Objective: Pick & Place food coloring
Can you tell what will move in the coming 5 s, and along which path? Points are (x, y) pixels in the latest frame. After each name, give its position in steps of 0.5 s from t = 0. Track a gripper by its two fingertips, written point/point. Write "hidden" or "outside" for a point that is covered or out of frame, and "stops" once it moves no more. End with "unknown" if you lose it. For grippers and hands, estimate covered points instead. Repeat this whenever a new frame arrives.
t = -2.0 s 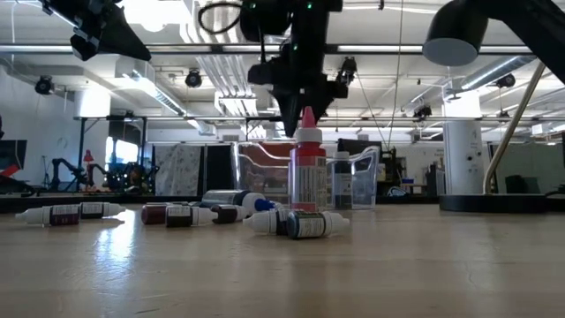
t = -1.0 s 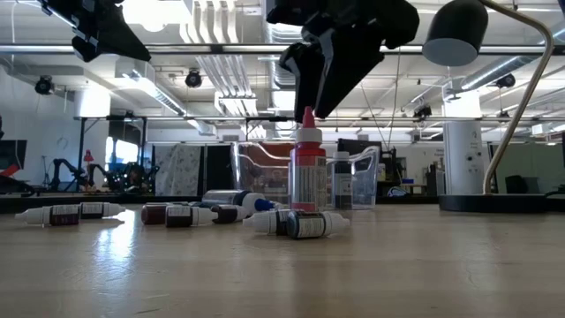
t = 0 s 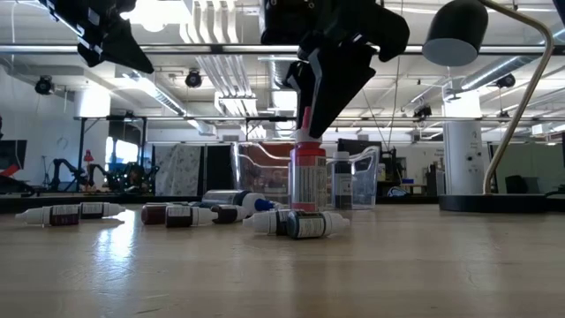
large pink food coloring bottle: (308, 171) (292, 136) (272, 92) (276, 142) (281, 177) stops
robot's left gripper: (153, 69)/(153, 69) (153, 69)/(153, 69) (153, 69)/(153, 69) (153, 69)/(153, 69) (153, 69)/(153, 69) (158, 91)/(158, 91) (194, 107)/(194, 107) (259, 94)/(259, 94) (263, 87)/(264, 87) (263, 109)/(248, 108) (270, 183)/(253, 190)
robot's right gripper: (313, 135)/(303, 138) (306, 137)/(303, 138) (268, 50)/(273, 51) (281, 139)/(287, 138) (272, 158)/(282, 158) (284, 69)/(291, 77) (353, 25)/(360, 39) (400, 24)/(408, 38) (396, 26)/(401, 36) (399, 25)/(403, 34) (404, 25)/(407, 34)

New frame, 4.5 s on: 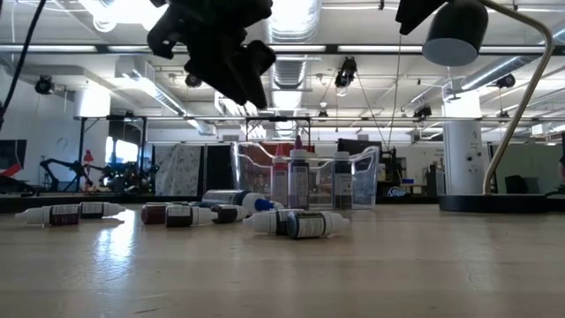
large blue food coloring bottle: (237, 202) (237, 202) (237, 202) (239, 185) (254, 102) (261, 75) (255, 131) (253, 154) (251, 157) (248, 159) (249, 161)
robot's left gripper: (263, 109)/(248, 108) (270, 183)/(253, 190) (269, 207)/(252, 214) (263, 201)/(253, 206) (296, 22)/(299, 17) (267, 70)/(272, 65) (264, 117)/(269, 114) (264, 137)/(270, 134) (254, 142)/(259, 139) (247, 143)/(252, 139) (255, 143)/(259, 140)
robot's right gripper: (399, 25)/(403, 34) (404, 25)/(407, 34) (407, 35)/(411, 43) (407, 37)/(412, 44) (395, 16)/(401, 24) (387, 7)/(395, 14) (385, 11)/(395, 19) (385, 12)/(396, 21) (387, 15)/(396, 22) (387, 23)/(396, 28) (386, 23)/(396, 29)

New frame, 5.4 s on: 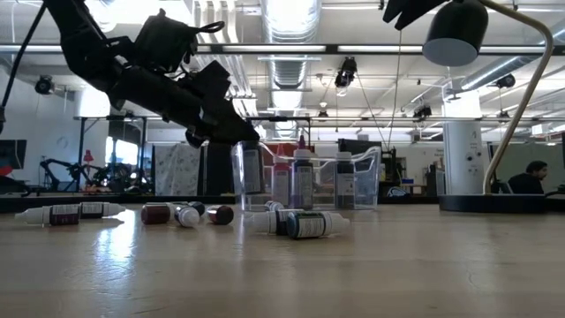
large blue food coloring bottle: (251, 163) (255, 172) (280, 198) (280, 198) (282, 198) (285, 198) stops
robot's left gripper: (255, 146)/(259, 143) (257, 145)/(263, 142) (257, 144)/(264, 141) (265, 153)/(270, 148) (274, 185)/(280, 183) (273, 152)/(281, 150) (306, 108)/(314, 103) (313, 158)/(322, 156) (296, 178)/(305, 178) (304, 177)/(313, 176) (295, 190)/(304, 190)
robot's right gripper: (386, 23)/(396, 29) (386, 23)/(396, 29) (386, 23)/(396, 29) (386, 31)/(397, 37) (385, 30)/(397, 36) (385, 32)/(397, 38) (391, 36)/(404, 41) (406, 40)/(421, 45) (419, 64)/(434, 67) stops

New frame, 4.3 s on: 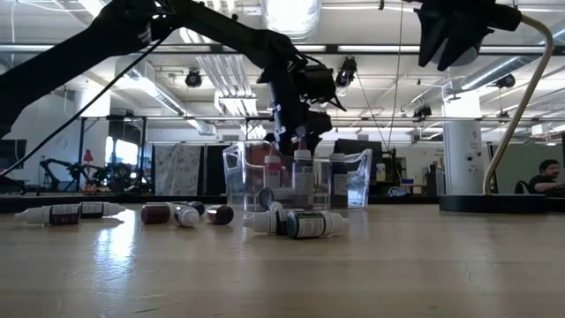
large pink food coloring bottle: (273, 177) (271, 176) (270, 176) (269, 176) (267, 176) (263, 176) (264, 176) (263, 176) (260, 177) (255, 177) (251, 177)
large blue food coloring bottle: (287, 198) (287, 198) (286, 197) (285, 197) (283, 198) (280, 198) (280, 196) (278, 194) (275, 197) (272, 198) (270, 199)
large purple food coloring bottle: (303, 176) (300, 175) (298, 174) (296, 174) (295, 175) (293, 175) (293, 175) (293, 175) (290, 175) (284, 174) (277, 174)
robot's left gripper: (299, 178)/(308, 177) (301, 186)/(311, 185) (299, 190)/(309, 190) (298, 195)/(307, 195) (295, 197)/(304, 197) (290, 199)/(300, 198) (294, 198)/(299, 198) (297, 198)/(298, 198) (296, 198)/(298, 198) (287, 202)/(294, 201) (279, 204)/(285, 204)

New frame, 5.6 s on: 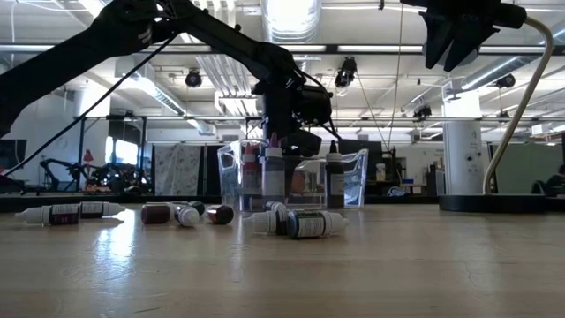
large blue food coloring bottle: (269, 199) (270, 161) (271, 123) (260, 98) (204, 127) (168, 158) (159, 176) (158, 180) (166, 182) (179, 188) (192, 199)
robot's left gripper: (275, 205)/(279, 205) (291, 185)/(295, 185) (308, 118)/(312, 117) (258, 77)/(264, 75) (193, 100)/(201, 98) (164, 147)/(173, 146) (160, 160)/(169, 160) (156, 160)/(169, 159) (171, 154)/(185, 152) (146, 161)/(159, 159) (169, 159)/(166, 167)
robot's right gripper: (429, 69)/(444, 71) (428, 69)/(442, 70) (426, 67)/(441, 68) (422, 55)/(436, 57) (415, 50)/(429, 52) (414, 50)/(426, 51) (416, 52)/(428, 54) stops

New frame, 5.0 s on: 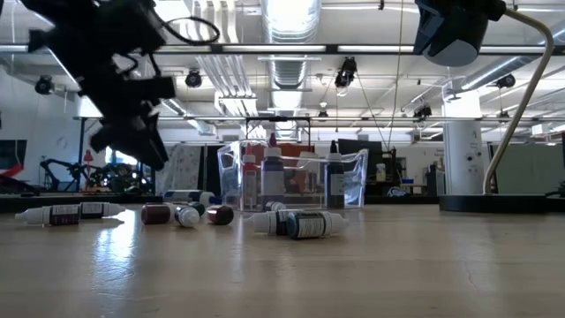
large blue food coloring bottle: (192, 199) (192, 199) (191, 199) (178, 199) (161, 200) (160, 200) (160, 200) (160, 197) (176, 165) (236, 91) (263, 114)
robot's left gripper: (169, 159)/(166, 167) (195, 183)/(189, 191) (210, 183)/(205, 191) (190, 197)/(186, 202) (182, 192)/(183, 192) (193, 189)/(186, 190) (195, 193)/(188, 197) (190, 209)/(184, 213) (212, 159)/(211, 161) (263, 59)/(266, 53) (273, 101)/(278, 97)
robot's right gripper: (416, 55)/(428, 56) (416, 56)/(429, 57) (416, 55)/(429, 58) (416, 56)/(429, 58) (416, 57)/(429, 59) (420, 64)/(433, 65) (421, 66)/(433, 66) (421, 66)/(433, 66) (418, 61)/(431, 62) (414, 53)/(427, 55) (418, 57)/(430, 59)

